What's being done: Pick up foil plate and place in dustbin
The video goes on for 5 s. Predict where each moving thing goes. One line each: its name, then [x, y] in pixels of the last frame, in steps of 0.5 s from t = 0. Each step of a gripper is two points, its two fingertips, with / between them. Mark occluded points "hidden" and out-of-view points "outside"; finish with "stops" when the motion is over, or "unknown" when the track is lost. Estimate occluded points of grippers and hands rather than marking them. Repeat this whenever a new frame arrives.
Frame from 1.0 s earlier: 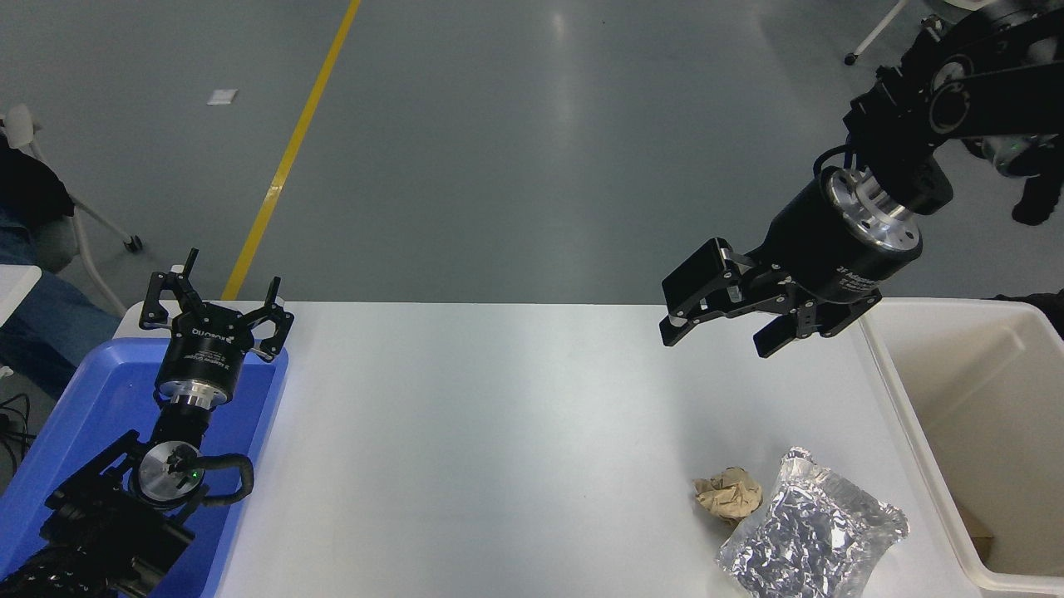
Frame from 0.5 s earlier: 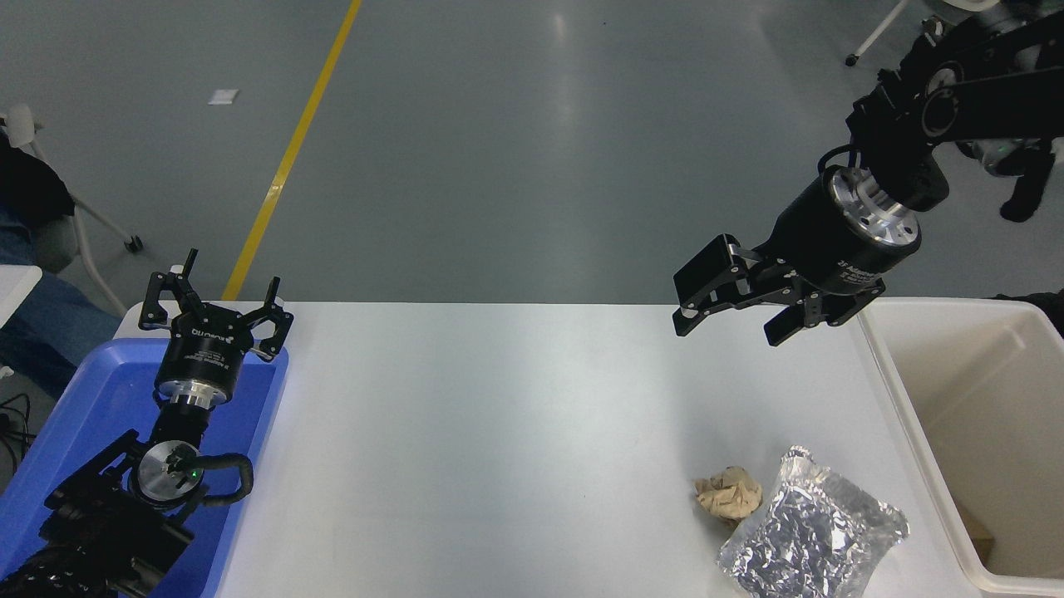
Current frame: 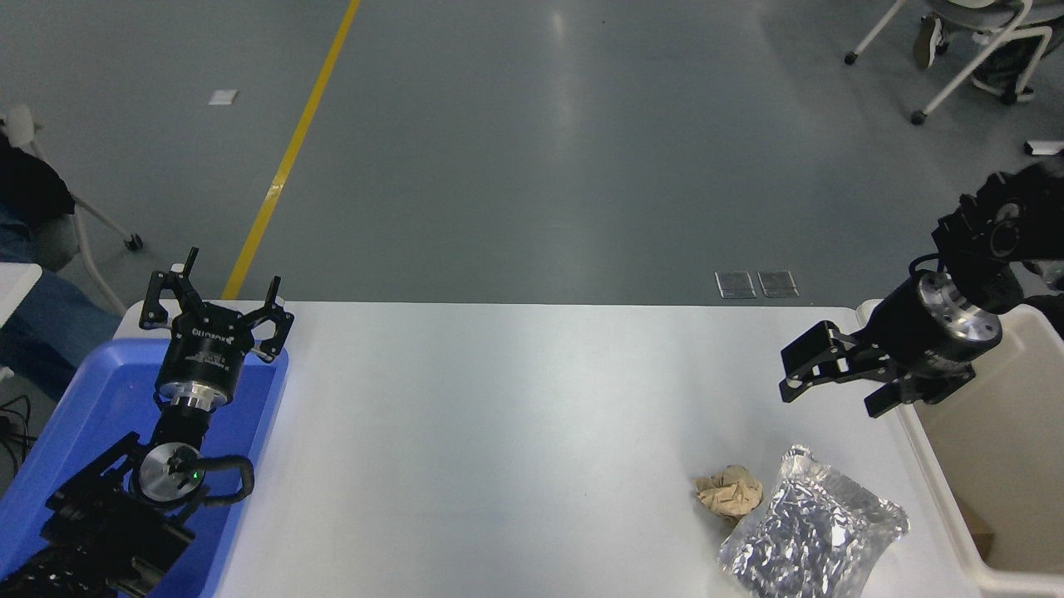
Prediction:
crumpled silver foil plate: [810, 533] [810, 533] [810, 533] [809, 533] [841, 516] [907, 445] [951, 362] [1043, 334] [1058, 397] [1034, 439] hidden
robot's right gripper: [782, 394]/[862, 406] [872, 486]/[950, 521] [859, 540]/[932, 583] [871, 596]/[871, 596] [878, 576]/[878, 576] [970, 461]/[970, 461] [1022, 366]/[1022, 366] outside outside [1052, 437]/outside [999, 424]/outside

